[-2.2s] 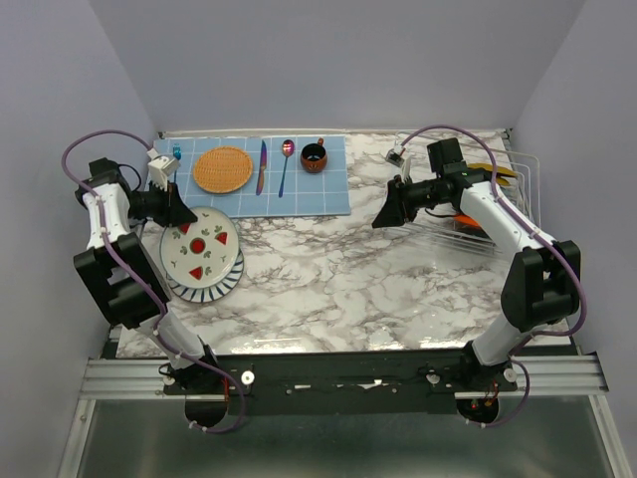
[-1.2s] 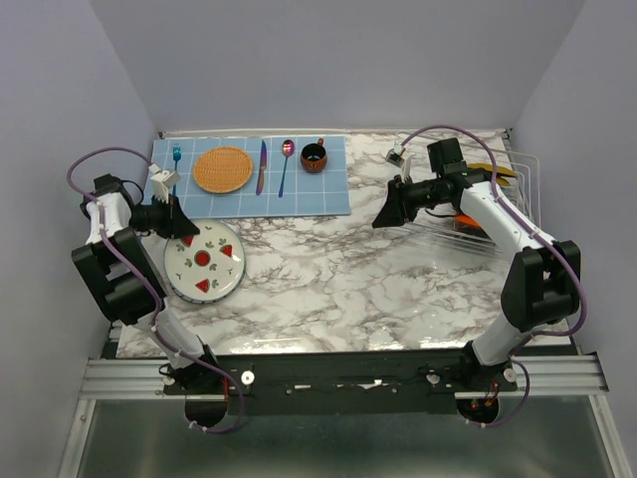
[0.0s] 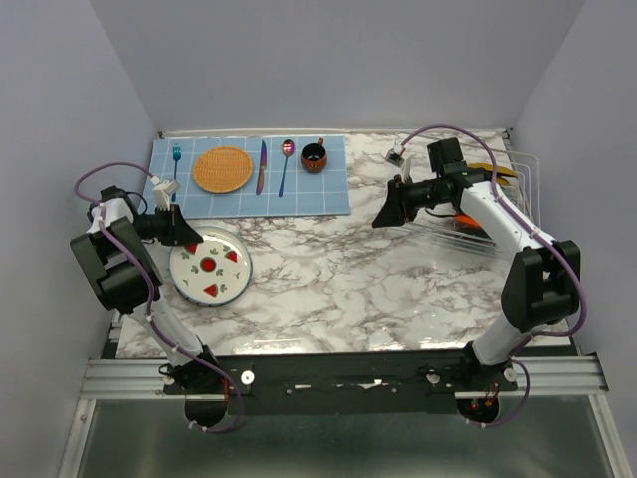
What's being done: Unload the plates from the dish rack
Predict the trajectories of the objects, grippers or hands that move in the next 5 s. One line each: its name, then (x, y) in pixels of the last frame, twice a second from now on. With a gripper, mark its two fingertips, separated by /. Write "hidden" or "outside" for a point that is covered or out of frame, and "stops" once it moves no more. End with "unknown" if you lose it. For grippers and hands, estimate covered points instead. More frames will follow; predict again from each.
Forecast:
white watermelon-pattern plate: (210, 266) (209, 267) (207, 268) (202, 271) (202, 266) (201, 261) (201, 259) stops
blue-striped white plate: (210, 270) (210, 270) (211, 270) (207, 268) (206, 265) (204, 261) (204, 258) (203, 255) stops
robot's left gripper: (200, 238)/(202, 238) (198, 241)/(200, 241) (193, 244)/(198, 245) (186, 246)/(195, 248) (182, 243)/(192, 246) (187, 235)/(198, 240) (187, 232)/(200, 238) (183, 231)/(198, 237) stops

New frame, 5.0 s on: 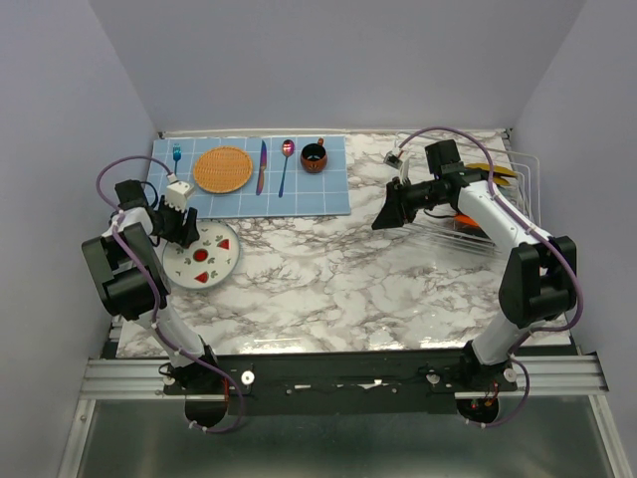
robot's left gripper: (182, 228)/(198, 236) (180, 224)/(197, 232) (174, 214)/(192, 222) (184, 219)/(201, 230) (211, 256)/(225, 271) (206, 269)/(220, 284) (207, 270)/(214, 278) (205, 269)/(215, 280) (207, 260)/(222, 276) (212, 236)/(227, 249) (205, 240)/(220, 253)
robot's right gripper: (372, 226)/(375, 223) (372, 226)/(375, 223) (372, 227)/(375, 223) (370, 228)/(373, 224) (369, 230)/(373, 225) (369, 231)/(373, 226) (369, 232)/(372, 228) (369, 233)/(372, 228) (373, 228)/(377, 224) (397, 199)/(405, 194) (398, 207)/(406, 202)

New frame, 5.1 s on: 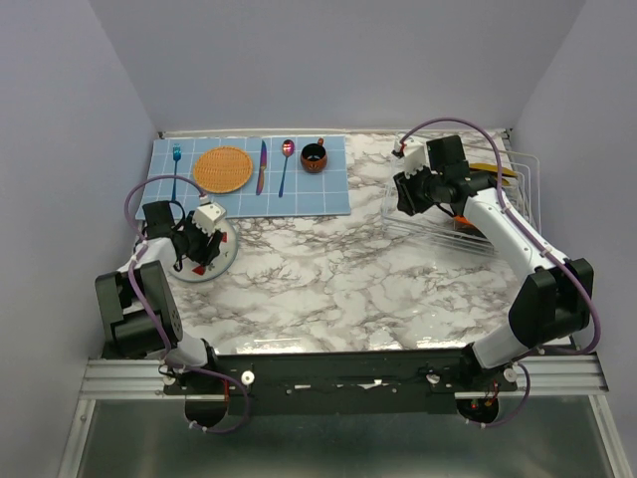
white watermelon-pattern plate: (198, 248) (198, 248) (198, 248) (199, 249) (200, 252) (202, 256) (205, 264) (207, 270) stops
robot's left gripper: (204, 240)/(218, 252) (203, 244)/(214, 255) (204, 254)/(214, 265) (204, 264)/(212, 275) (205, 267)/(213, 279) (205, 274)/(213, 287) (206, 279)/(216, 297) (206, 272)/(221, 295) (204, 244)/(224, 267) (207, 228)/(228, 248) (210, 230)/(229, 249)
robot's right gripper: (398, 207)/(405, 202) (396, 208)/(403, 203) (395, 208)/(402, 203) (395, 209)/(402, 204) (394, 209)/(401, 204) (394, 208)/(401, 203) (394, 208)/(401, 203) (398, 195)/(406, 189) (455, 173)/(464, 167) (498, 169)/(510, 159) (500, 175)/(510, 166)

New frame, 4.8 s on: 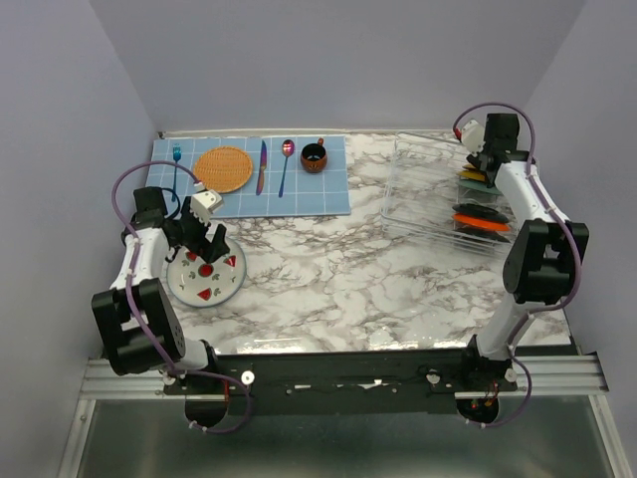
yellow patterned plate with brown rim: (490, 169) (489, 168) (489, 166) (490, 160) (484, 146) (431, 177) (355, 252) (332, 269) (317, 262) stops
glossy black plate: (482, 234) (482, 234) (479, 232) (463, 226) (461, 225) (461, 225) (461, 225) hidden (461, 225) stops
white wire dish rack: (461, 194) (461, 194) (459, 192) (451, 185) stops
robot's left gripper: (209, 229)/(229, 248) (210, 231)/(230, 250) (210, 231)/(229, 250) (210, 232)/(229, 251) (211, 230)/(231, 248) (214, 221)/(234, 239) (217, 212)/(239, 231) stops
robot's right gripper: (501, 175)/(511, 165) (499, 174)/(509, 164) (504, 167)/(507, 165) (513, 158)/(513, 158) (521, 145)/(521, 145) (456, 159)/(456, 159) (376, 244)/(376, 244) (354, 257)/(354, 257) (334, 251)/(334, 251) stops

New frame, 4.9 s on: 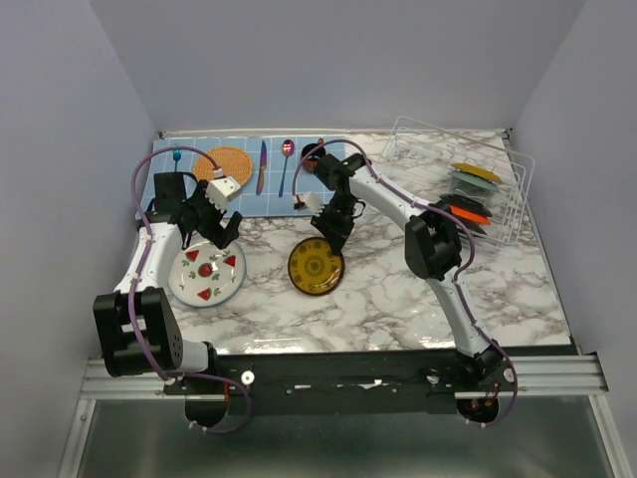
robot's left gripper: (218, 212)/(239, 233) (218, 213)/(239, 235) (219, 216)/(240, 237) (219, 216)/(240, 238) (221, 217)/(241, 238) (224, 219)/(245, 240) (235, 220)/(255, 241) (240, 221)/(260, 242) stops
robot's right gripper: (335, 255)/(335, 253) (337, 256)/(339, 254) (338, 255)/(340, 251) (338, 253)/(341, 248) (338, 247)/(342, 241) (349, 232)/(353, 224) (412, 190)/(420, 181) (477, 189)/(486, 183) (473, 197)/(481, 190) (460, 231)/(466, 225) (460, 233)/(466, 228)

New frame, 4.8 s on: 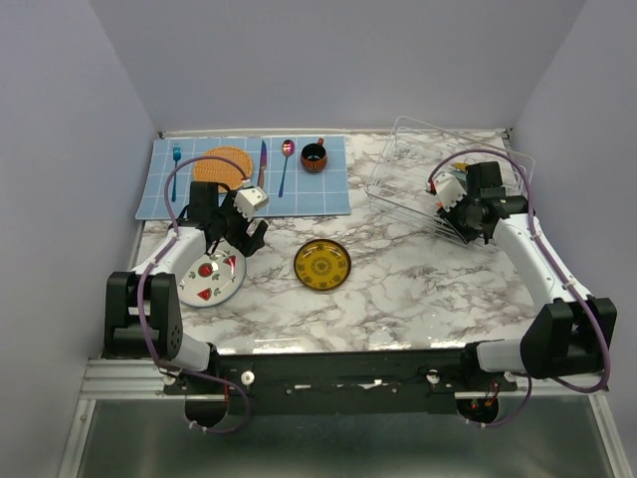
glossy black plate: (461, 225) (461, 225) (461, 225) (461, 225) (461, 223) (461, 221) (460, 217) (461, 211) (464, 204) (457, 201) (430, 213)
robot's right gripper: (460, 234)/(465, 229) (463, 227)/(468, 222) (464, 226)/(469, 221) (463, 227)/(468, 223) (464, 225)/(468, 221) (463, 221)/(468, 217) (466, 219)/(469, 216) (478, 211)/(479, 210) (482, 199)/(483, 198) (481, 190)/(481, 190) (458, 192)/(458, 192)

